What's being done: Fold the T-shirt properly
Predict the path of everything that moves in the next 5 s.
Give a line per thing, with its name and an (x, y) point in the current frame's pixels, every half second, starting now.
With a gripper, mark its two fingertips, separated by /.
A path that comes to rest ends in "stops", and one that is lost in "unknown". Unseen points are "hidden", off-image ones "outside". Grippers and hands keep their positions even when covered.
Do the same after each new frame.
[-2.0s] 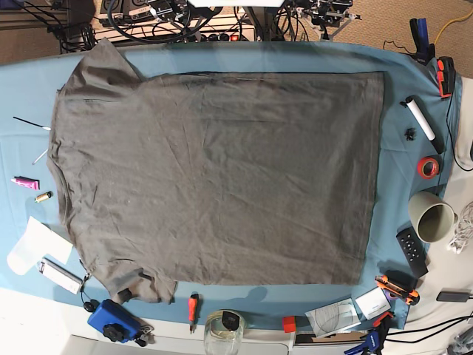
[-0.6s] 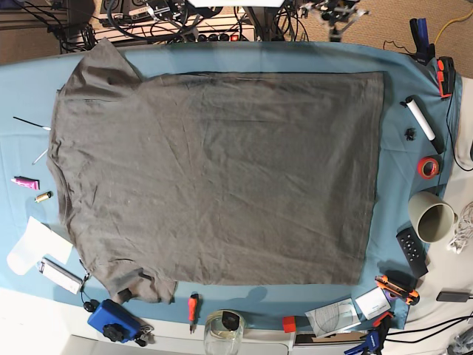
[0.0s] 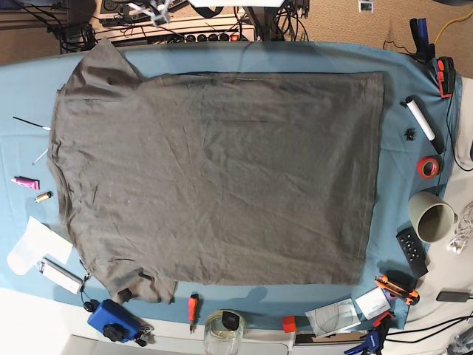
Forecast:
robot's left gripper: outside outside outside outside (419, 6)/(403, 5) (384, 29)/(366, 28) (398, 77)/(382, 77) (370, 95)/(353, 94) (402, 103)/(381, 105) (376, 105)/(357, 108) (399, 93)/(389, 97)
robot's right gripper: outside outside (63, 13)/(61, 13) (41, 34)/(26, 32) (40, 35)/(25, 33) (46, 36)/(31, 35) (46, 44)/(30, 43) (50, 43)/(36, 40) (58, 35)/(47, 33) stops

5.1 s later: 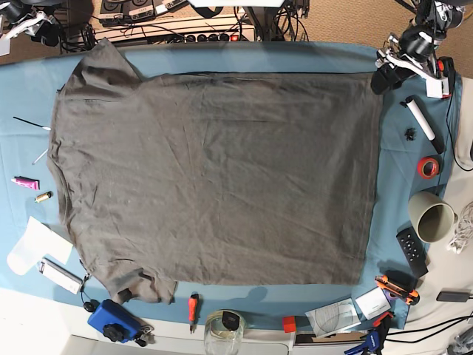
grey T-shirt: (212, 177) (212, 177) (212, 177) (212, 177) (212, 177) (212, 177) (212, 177) (212, 177) (211, 177) (209, 166) (211, 150)
thin black cable tie: (42, 155) (42, 155) (42, 155) (42, 155) (42, 155) (42, 155) (42, 155) (42, 155) (42, 155) (41, 150) (40, 137)
robot's left gripper: (388, 92)/(379, 95) (389, 95)/(378, 95) (403, 94)/(382, 96) (391, 93)/(372, 96) (380, 89)/(366, 91) (380, 89)/(366, 91) (380, 89)/(366, 91) (380, 89)/(366, 91) (367, 87)/(366, 87) (373, 76)/(372, 76) (373, 51)/(372, 51)
robot's right gripper: (61, 36)/(49, 33) (61, 36)/(49, 33) (60, 36)/(49, 34) (60, 41)/(49, 39) (57, 53)/(46, 50) (65, 58)/(58, 54) (90, 70)/(82, 67) (105, 73)/(96, 70) (101, 67)/(101, 67) (81, 52)/(80, 52) (85, 32)/(85, 32)

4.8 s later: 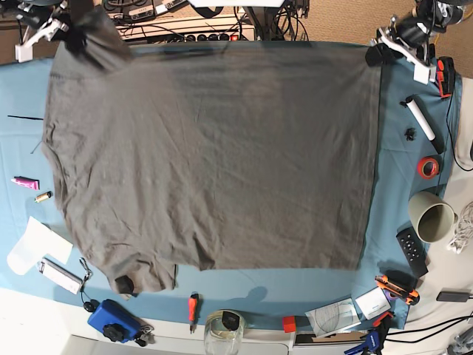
grey T-shirt: (209, 155) (214, 141) (214, 147) (214, 154) (214, 163) (215, 173) (215, 177) (214, 178) (212, 182) stops
thin black cable tie: (40, 143) (39, 127) (39, 127) (39, 127) (39, 127) (39, 127) (39, 127) (39, 127) hidden hidden hidden
robot's left gripper: (374, 66)/(373, 66) (391, 50)/(390, 50) (395, 68)/(394, 68) (399, 81)/(398, 81) (396, 104)/(395, 104) (404, 119)/(403, 119) (390, 132)/(389, 132) (394, 142)/(392, 142) (388, 144)/(387, 144) (383, 152)/(382, 152) (377, 163)/(376, 163)
robot's right gripper: (84, 41)/(84, 41) (77, 34)/(77, 34) (69, 54)/(69, 54) (77, 70)/(76, 70) (75, 91)/(74, 91) (67, 114)/(66, 114) (70, 135)/(70, 135) (75, 137)/(74, 137) (70, 143)/(70, 142) (71, 139)/(71, 139) (78, 153)/(77, 153)

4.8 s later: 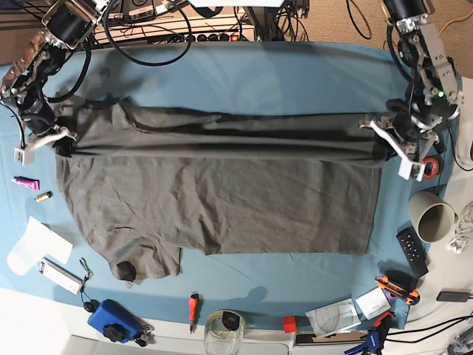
long black cable tie: (29, 112) hidden hidden hidden (50, 108) stops
thin black cable tie: hidden hidden hidden hidden (61, 106) (60, 106) (60, 107) (59, 107) (56, 114) (53, 122) (53, 122)
robot's left gripper: (381, 160)/(379, 160) (379, 168)/(378, 167) (380, 170)/(372, 168) (384, 161)/(366, 158) (390, 141)/(373, 139) (376, 132)/(361, 132) stops
robot's right gripper: (70, 144)/(70, 143) (79, 160)/(78, 160) (78, 168)/(70, 166) (82, 173)/(75, 170) (67, 163)/(60, 160) (68, 161)/(62, 157) (41, 148)/(36, 144) (40, 124)/(31, 118) (58, 118)/(51, 111) (64, 117)/(58, 111) (55, 122)/(48, 116)

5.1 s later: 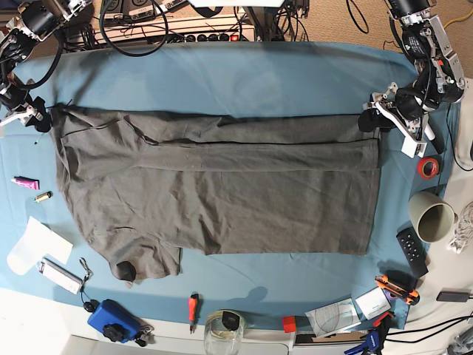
grey T-shirt: (211, 184) (211, 184) (211, 184) (211, 184) (211, 184) (211, 184) (211, 183) (210, 181) (212, 172) (212, 155) (211, 148)
long black cable tie: (50, 108) (50, 108) hidden hidden hidden hidden hidden hidden hidden (27, 104) (27, 104)
thin black cable tie: (53, 122) (53, 122) hidden hidden (48, 121) (54, 115) (57, 113) (56, 112) hidden hidden hidden
robot's left gripper: (376, 132)/(362, 131) (376, 132)/(362, 132) (376, 132)/(362, 132) (376, 132)/(362, 132) (376, 132)/(362, 132) (375, 131)/(365, 131) (374, 131)/(372, 131) (374, 127)/(373, 127) (388, 120)/(387, 120) (385, 102)/(383, 102) (385, 92)/(384, 92)
robot's right gripper: (54, 122)/(46, 117) (51, 124)/(43, 118) (65, 127)/(55, 122) (65, 118)/(55, 113) (56, 110)/(46, 105) (65, 116)/(63, 115) (63, 115)/(62, 115) (60, 107)/(58, 107) (55, 107)/(53, 107) (54, 81)/(52, 80) (52, 78)/(50, 77)

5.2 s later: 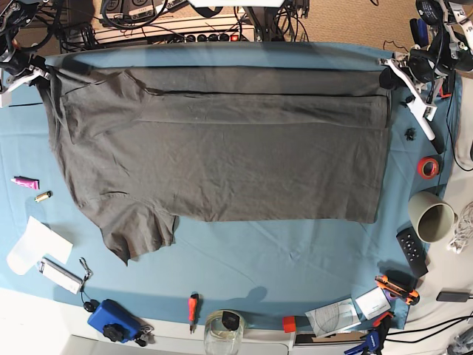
robot's left gripper: (385, 88)/(383, 88) (390, 90)/(380, 89) (398, 105)/(383, 101) (413, 145)/(396, 141) stops
robot's right gripper: (52, 78)/(50, 77) (55, 76)/(49, 74) (40, 93)/(34, 91) (32, 169)/(25, 167) (62, 225)/(55, 222) (75, 199)/(68, 196) (92, 195)/(92, 195) (83, 184)/(83, 183) (89, 163)/(88, 163) (91, 150)/(91, 150) (76, 174)/(66, 174)

